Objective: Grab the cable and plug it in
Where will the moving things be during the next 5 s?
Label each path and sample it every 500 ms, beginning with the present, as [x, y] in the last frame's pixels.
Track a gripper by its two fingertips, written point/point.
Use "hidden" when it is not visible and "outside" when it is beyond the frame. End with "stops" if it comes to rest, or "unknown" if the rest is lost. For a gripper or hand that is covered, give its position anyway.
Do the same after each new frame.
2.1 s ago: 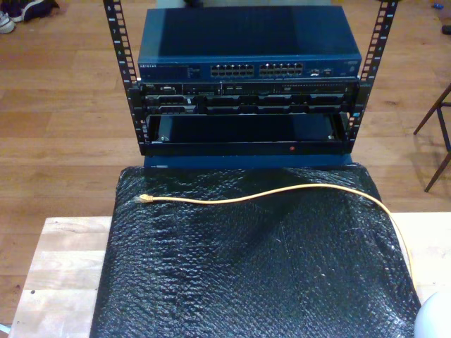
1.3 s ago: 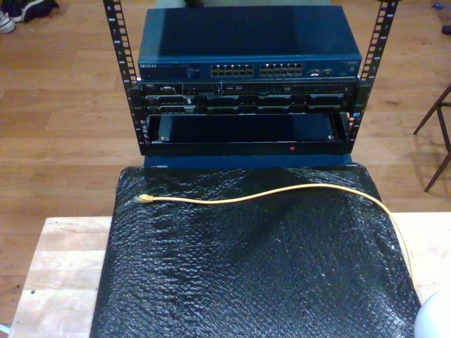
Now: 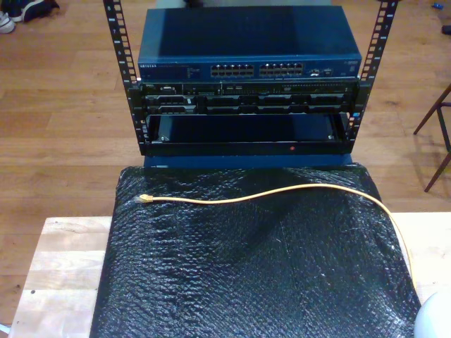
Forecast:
left gripper: [0, 299]/[10, 331] [0, 299]/[10, 331] [0, 299]/[10, 331] [0, 299]/[10, 331] [0, 306]/[7, 333] [1, 317]/[3, 336] [5, 322]/[0, 337] [15, 319]/[0, 337] [21, 318]/[0, 337] [23, 319]/[0, 337] [27, 318]/[0, 337]
right gripper: outside outside outside outside outside outside outside outside [374, 164]/[377, 119] [301, 165]/[303, 121] [249, 170]/[248, 128]

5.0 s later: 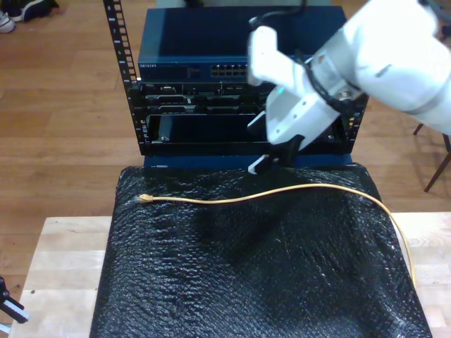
left gripper: [27, 318]/[0, 337] [32, 314]/[1, 337] [32, 315]/[1, 337] [32, 315]/[2, 337] [33, 315]/[2, 337] [35, 318]/[4, 337] [38, 319]/[6, 337] [40, 319]/[7, 337] [41, 319]/[8, 337] stops
right gripper: [249, 170]/[248, 128] [212, 187]/[211, 144] [173, 201]/[176, 158] [162, 204]/[166, 163] [151, 206]/[156, 168] [149, 216]/[154, 178] [146, 212]/[151, 182] [149, 209]/[153, 187] [153, 208]/[156, 192] [153, 208]/[155, 194] [151, 207]/[154, 196]

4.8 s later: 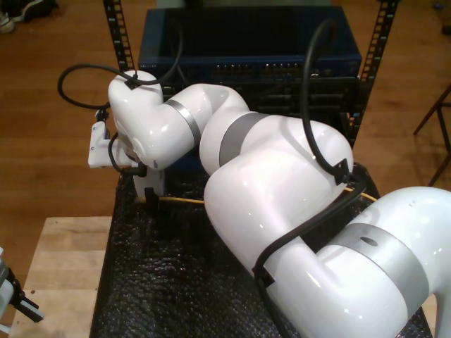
yellow ethernet cable: [304, 186] [304, 186] [304, 186] [302, 186] [311, 184] [340, 178] [362, 190] [384, 202] [390, 209] [384, 213] [378, 212]
left gripper: [43, 318]/[11, 337] [43, 318]/[11, 337] [43, 318]/[11, 337] [44, 316]/[13, 337] [64, 294]/[39, 337] [100, 258]/[84, 307] [151, 228]/[137, 276] [201, 197]/[190, 245] [228, 174]/[220, 223] [240, 155]/[234, 205] [246, 150]/[241, 197]
right gripper: [152, 209]/[155, 196] [150, 205]/[152, 195] [149, 204]/[151, 195] [146, 204]/[148, 195] [163, 192]/[164, 182] [205, 162]/[206, 151] [239, 178]/[238, 165] [274, 194]/[270, 180] [282, 200]/[278, 185] [273, 201]/[270, 185] [264, 193]/[261, 178]

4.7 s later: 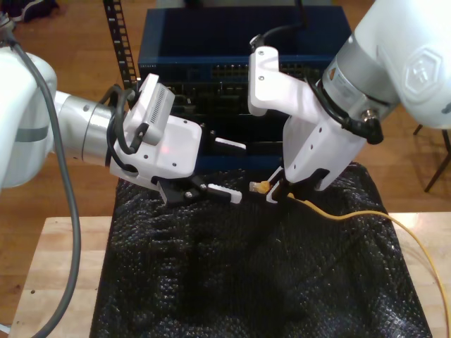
yellow ethernet cable: [382, 214] [376, 210] [372, 208] [371, 208] [371, 208] [371, 208] [372, 208] [372, 208] [371, 206] stops
left gripper: [245, 148]/[240, 198] [247, 151]/[241, 197] [248, 154]/[243, 195] [248, 158]/[245, 190] [248, 161]/[246, 187] [247, 161]/[245, 185] [247, 160]/[245, 181] [249, 153]/[248, 172] [245, 151]/[243, 170] [241, 149]/[239, 167] [238, 147]/[236, 166]
right gripper: [269, 201]/[266, 185] [260, 188]/[257, 172] [254, 181]/[251, 165] [253, 182]/[250, 167] [252, 183]/[249, 168] [253, 182]/[250, 167] [254, 182]/[251, 167] [254, 182]/[251, 166] [255, 179]/[252, 163] [255, 176]/[253, 160] [256, 174]/[254, 158]

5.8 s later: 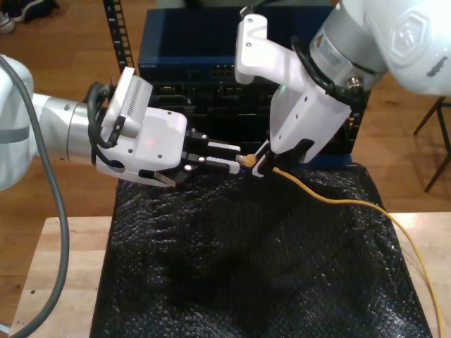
yellow ethernet cable: [369, 204] [369, 204] [369, 205] [370, 207] [366, 208] [358, 207] [353, 203] [347, 194] [340, 185] [337, 188] [337, 188]
left gripper: [240, 149]/[238, 168] [243, 152]/[242, 168] [244, 153]/[242, 168] [246, 156]/[244, 170] [245, 148]/[242, 161] [238, 142]/[235, 152] [236, 131]/[232, 141] [231, 117]/[226, 126] [223, 108]/[216, 117] [219, 108]/[212, 116] [218, 108]/[211, 116]
right gripper: [254, 175]/[252, 158] [254, 175]/[252, 158] [256, 179]/[255, 143] [269, 170]/[269, 115] [281, 158]/[276, 97] [297, 151]/[284, 79] [282, 140]/[271, 58] [248, 147]/[234, 61] [237, 146]/[224, 58] [230, 137]/[221, 51] [228, 132]/[221, 72]

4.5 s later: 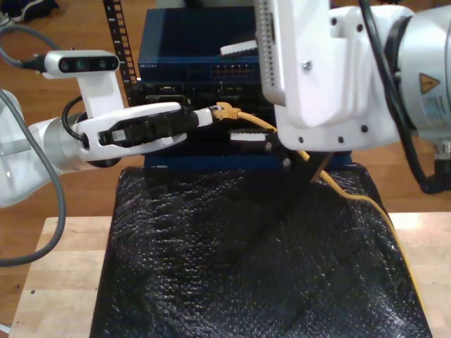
yellow ethernet cable: [337, 188] [337, 188] [341, 183] [340, 183] [336, 186] [339, 184] [340, 183] [343, 181] [351, 177] stops
left gripper: [219, 108]/[212, 116] [218, 108]/[211, 116] [217, 108]/[210, 116] [215, 108]/[208, 116] [215, 108]/[208, 116] [214, 108]/[206, 116] [213, 108]/[206, 116] [213, 109]/[206, 116] [213, 110]/[206, 117] [212, 110]/[206, 117] [207, 114]/[189, 121]
right gripper: [230, 137]/[221, 51] [228, 132]/[221, 72] [226, 128]/[221, 78] [224, 129]/[218, 84] [220, 131]/[215, 87] [218, 129]/[214, 90] [218, 128]/[214, 92] [218, 126]/[215, 94] [218, 123]/[216, 98] stops

